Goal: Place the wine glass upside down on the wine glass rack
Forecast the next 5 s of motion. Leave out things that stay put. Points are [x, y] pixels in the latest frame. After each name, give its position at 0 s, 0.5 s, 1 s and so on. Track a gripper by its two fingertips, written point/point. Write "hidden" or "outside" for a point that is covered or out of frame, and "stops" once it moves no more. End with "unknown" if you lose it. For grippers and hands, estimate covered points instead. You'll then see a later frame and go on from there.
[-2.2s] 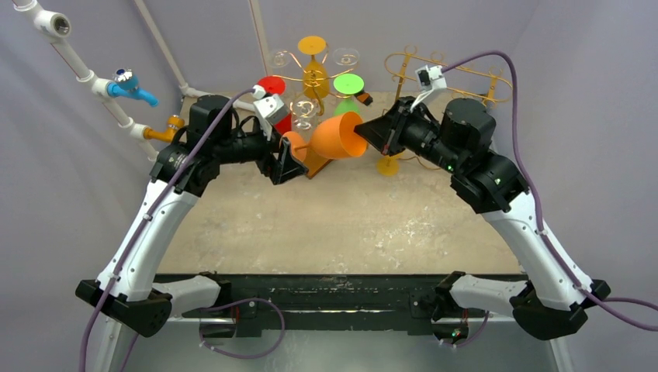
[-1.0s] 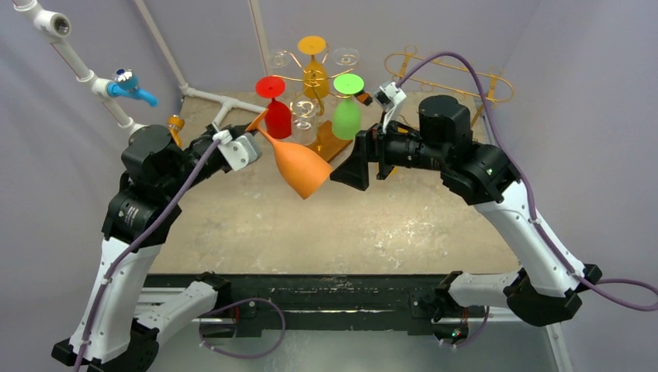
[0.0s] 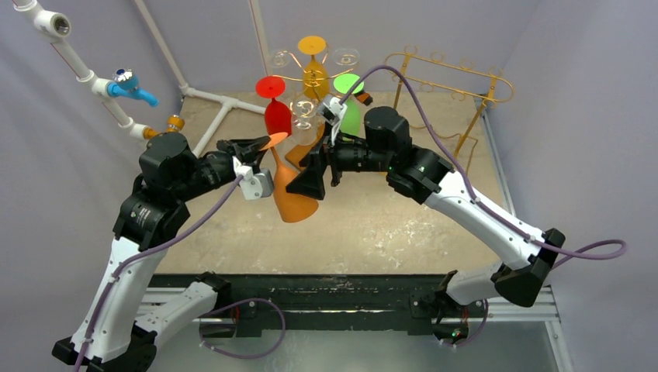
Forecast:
orange wine glass: [291, 183] [289, 181] [359, 156] [413, 144] [444, 136] [446, 127] [448, 124] [450, 122] [449, 122] [449, 118] [449, 116]
robot's left gripper: [270, 140]/[271, 142] [271, 139]/[272, 142] [262, 121]/[276, 162] [255, 136]/[273, 177] [261, 134]/[278, 173] [266, 131]/[283, 167] [263, 131]/[281, 167] stops
robot's right gripper: [288, 186]/[300, 162] [279, 206]/[291, 184] [317, 176]/[337, 159] [399, 157]/[426, 155] [428, 143]/[455, 148] [424, 134]/[450, 136] [426, 130]/[453, 132] [430, 129]/[456, 131] [430, 129]/[456, 133] [430, 130]/[460, 135] [436, 132]/[466, 140]

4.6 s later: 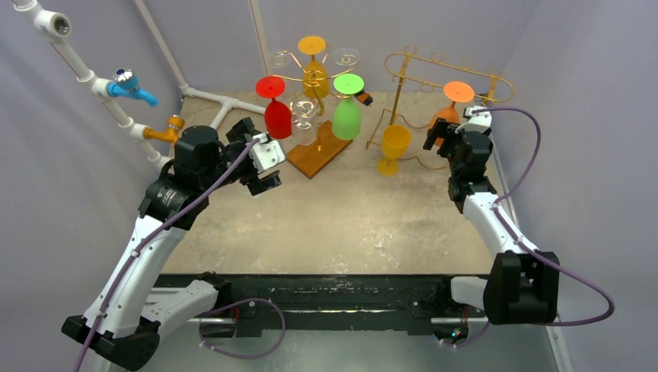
yellow wine glass: [393, 149] [393, 149] [393, 149] [393, 149] [393, 149] [388, 152] [382, 159] [382, 167] [365, 174] [333, 190] [325, 193]
robot's left gripper: [262, 134]/[279, 170] [262, 135]/[279, 171] [258, 139]/[276, 175] [255, 141]/[273, 177] [255, 142]/[273, 178] [260, 148]/[279, 183] [263, 150]/[280, 186] [285, 170]/[299, 202] [301, 179]/[313, 201] [307, 186]/[309, 191] [304, 192]/[304, 193]
robot's right gripper: [430, 130]/[461, 136] [433, 136]/[462, 145] [394, 141]/[417, 151] [397, 142]/[416, 153] [399, 142]/[411, 150] [402, 147]/[408, 151] [401, 158]/[401, 158] [410, 160]/[411, 161] [389, 156]/[390, 156] [351, 170]/[352, 169] [344, 175]/[344, 174]

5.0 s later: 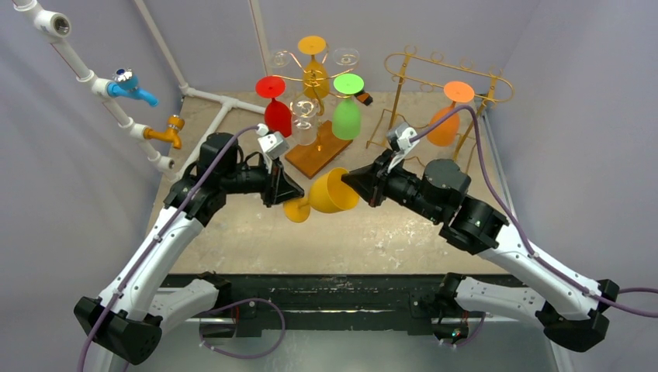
yellow wine glass: [325, 193] [334, 191] [338, 179] [326, 178] [318, 191] [300, 197] [280, 203] [280, 201] [294, 193] [360, 171] [407, 146]
robot's left gripper: [303, 191]/[305, 194] [291, 174]/[304, 197] [288, 180]/[299, 208] [302, 186]/[307, 197] [300, 180]/[301, 181] [277, 171]/[278, 173] [264, 157]/[265, 160] [261, 154]/[262, 157] [260, 142]/[269, 177] [264, 149]/[277, 191] [269, 143]/[285, 182]
robot's right gripper: [343, 175]/[344, 174] [354, 173]/[355, 173] [358, 160]/[359, 160] [349, 157]/[350, 157] [332, 182]/[355, 159] [342, 210]/[357, 178] [288, 212]/[302, 189] [265, 232]/[275, 209] [281, 215]/[295, 196] [350, 182]/[374, 176] [386, 156]/[411, 157]

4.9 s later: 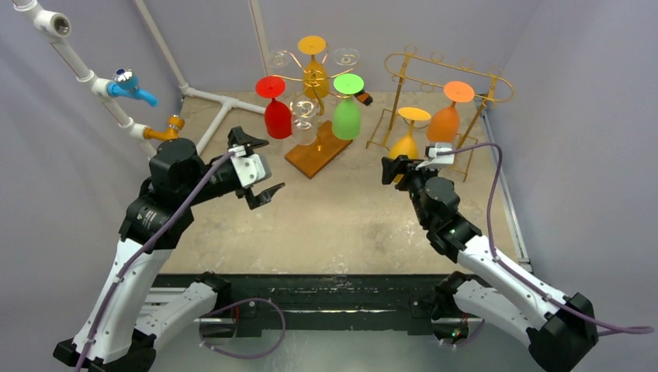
yellow wine glass: [407, 149] [406, 125] [410, 114] [412, 111] [414, 109] [414, 111] [414, 112] [423, 102] [416, 109] stops
robot's left gripper: [268, 143]/[285, 183] [270, 146]/[286, 184] [270, 148]/[286, 187] [270, 149]/[286, 187] [271, 150]/[286, 188] [269, 150]/[285, 187] [269, 152]/[285, 189] [269, 152]/[285, 189] [269, 151]/[285, 189] [266, 164]/[284, 196] [233, 172]/[259, 191]
robot's right gripper: [385, 157]/[410, 158] [387, 134]/[412, 136] [391, 122]/[415, 125] [394, 119]/[417, 124] [395, 118]/[418, 123] [394, 120]/[417, 126] [395, 120]/[420, 127] [395, 123]/[421, 132] [394, 129]/[420, 138] [361, 170]/[388, 170] [408, 177]/[434, 190]

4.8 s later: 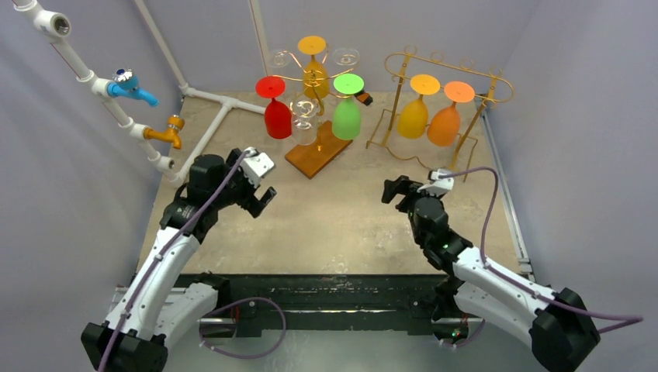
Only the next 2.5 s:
robot's left gripper: [250, 171]/[272, 197] [228, 186]/[254, 198] [228, 190]/[254, 196] [222, 181]/[250, 185] [223, 179]/[250, 182] [227, 174]/[254, 178]
robot's right gripper: [386, 180]/[414, 187] [416, 163]/[444, 176] [438, 170]/[466, 183] [442, 164]/[471, 177] [429, 173]/[458, 181] [428, 154]/[457, 162]

